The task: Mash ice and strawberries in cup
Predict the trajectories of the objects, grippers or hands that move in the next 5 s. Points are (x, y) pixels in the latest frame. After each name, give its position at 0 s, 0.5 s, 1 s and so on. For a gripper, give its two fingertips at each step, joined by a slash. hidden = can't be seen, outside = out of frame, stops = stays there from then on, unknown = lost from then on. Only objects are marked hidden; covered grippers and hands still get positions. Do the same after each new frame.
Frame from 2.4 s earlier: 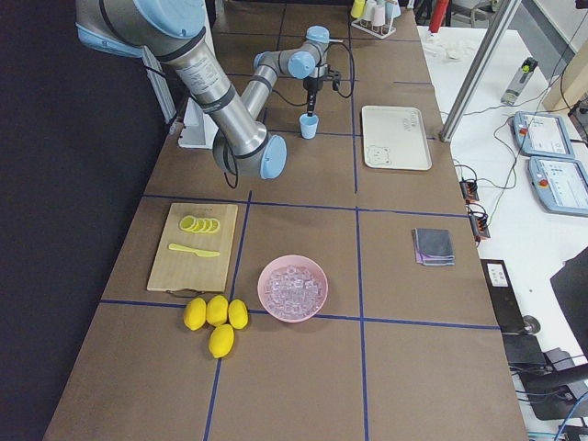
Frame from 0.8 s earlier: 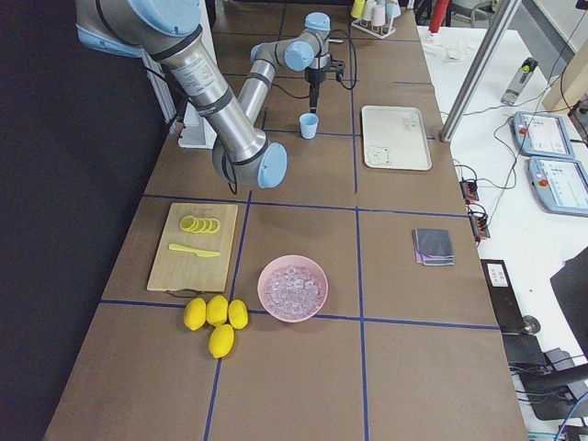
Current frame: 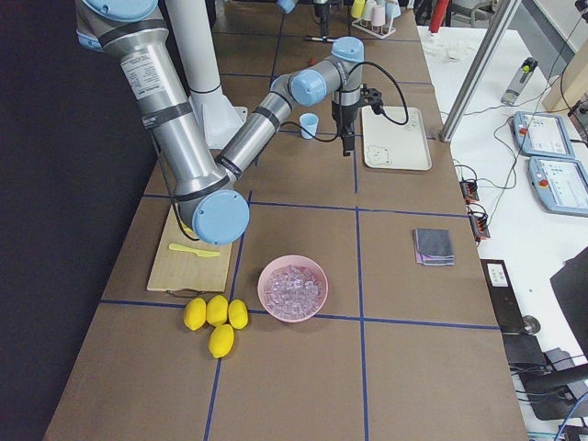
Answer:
robot's left gripper: (325, 34)/(323, 42) (320, 52)/(318, 60) (316, 54)/(314, 62) (314, 55)/(312, 63) (313, 57)/(311, 63) stops
robot's right gripper: (340, 136)/(346, 155) (340, 153)/(348, 172) stops

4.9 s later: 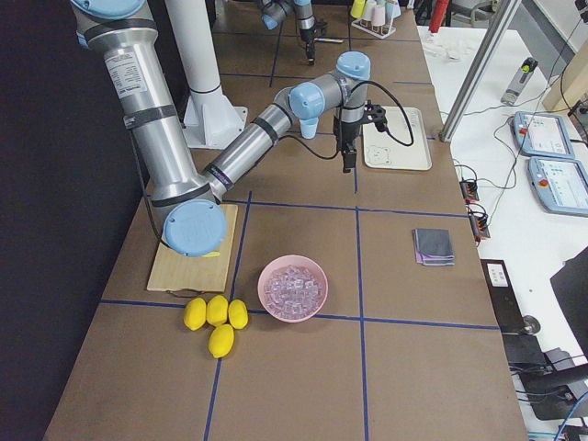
robot's left gripper: (311, 61)/(310, 64) (306, 59)/(305, 61) (305, 55)/(304, 58) (302, 77)/(302, 81) (305, 104)/(305, 108) (306, 115)/(305, 119) (305, 115)/(305, 119) (306, 114)/(306, 119) (309, 108)/(308, 116) (314, 82)/(313, 92) (325, 58)/(322, 68)
robot's right gripper: (340, 152)/(346, 172) (341, 151)/(347, 172) (342, 155)/(349, 176) (343, 176)/(351, 198) (340, 196)/(350, 219) (340, 197)/(349, 221) (340, 197)/(349, 220) (340, 196)/(349, 220) (340, 197)/(349, 220) (339, 214)/(347, 240) (330, 257)/(338, 288)

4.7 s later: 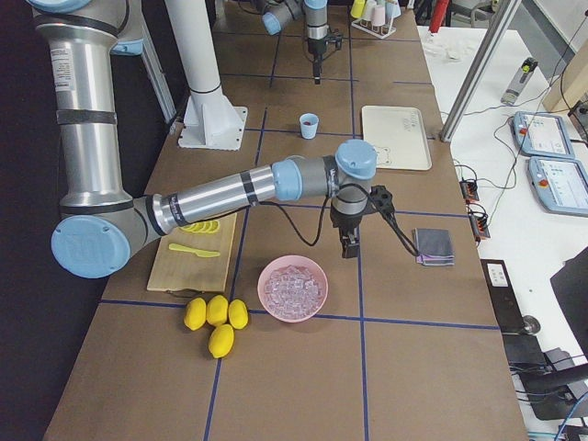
robot's left gripper: (319, 69)/(317, 80) (329, 48)/(325, 58) (334, 29)/(330, 39) (341, 17)/(336, 26) (342, 18)/(338, 27) (338, 23)/(337, 31) (336, 29)/(334, 37) (334, 32)/(332, 40) stops
robot's right gripper: (336, 236)/(344, 264) (326, 267)/(334, 299) (322, 273)/(329, 305) stops

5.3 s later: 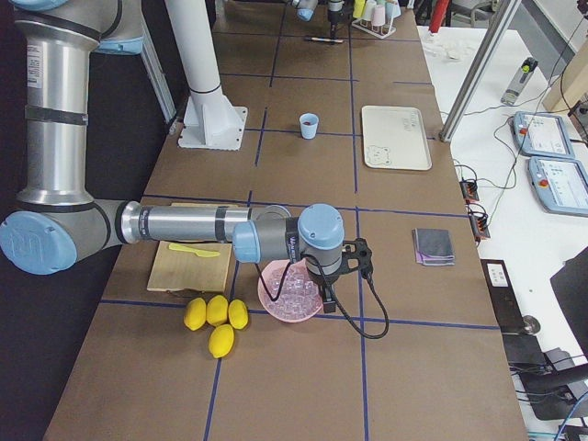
metal muddler with black tip: (324, 40) (328, 37) (332, 34) (335, 31) (348, 26) (357, 26) (355, 36) (347, 48) (336, 61) (329, 73) (326, 81)
robot's left gripper: (332, 37)/(330, 44) (331, 40)/(330, 43) (332, 40)/(331, 42) (343, 31)/(342, 33) (358, 22)/(356, 24) (370, 23)/(367, 26) (368, 29)/(363, 30) (351, 46)/(346, 46) (342, 55)/(337, 54) (335, 64)/(330, 63) (336, 72)/(331, 72)

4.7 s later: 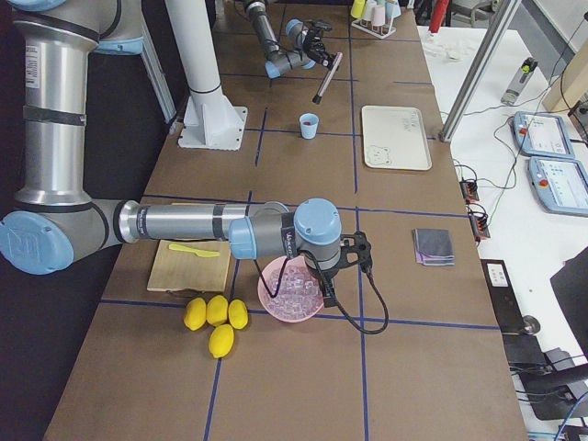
metal muddler with black tip: (327, 78) (325, 84) (322, 90) (320, 95) (320, 99) (319, 102) (319, 105) (319, 106) (320, 107) (320, 107) (322, 102)
robot's left gripper: (336, 69)/(330, 68) (335, 75)/(329, 75) (331, 81)/(325, 81) (326, 86)/(321, 86) (326, 90)/(321, 90) (327, 93)/(322, 93) stops

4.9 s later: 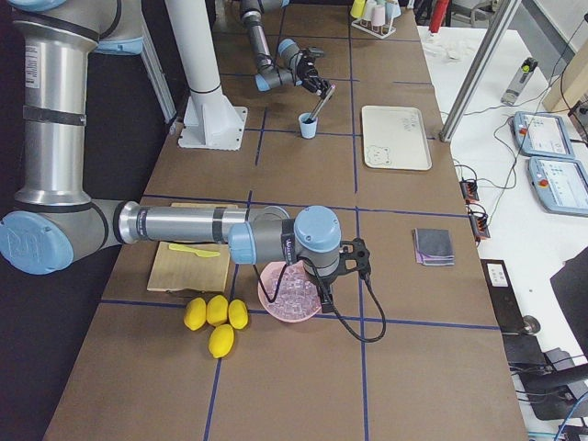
metal muddler with black tip: (320, 107) (330, 89) (340, 71) (344, 56) (340, 42) (336, 32) (331, 33) (326, 34) (324, 35) stops
robot's left gripper: (328, 97)/(323, 97) (332, 82)/(327, 82) (347, 62)/(342, 62) (364, 47)/(361, 48) (361, 34)/(360, 34) (342, 35)/(342, 35) (333, 36)/(333, 38) stops
robot's right gripper: (321, 271)/(327, 304) (321, 270)/(327, 303) (322, 268)/(328, 301) (324, 266)/(330, 299) (326, 265)/(332, 297) stops

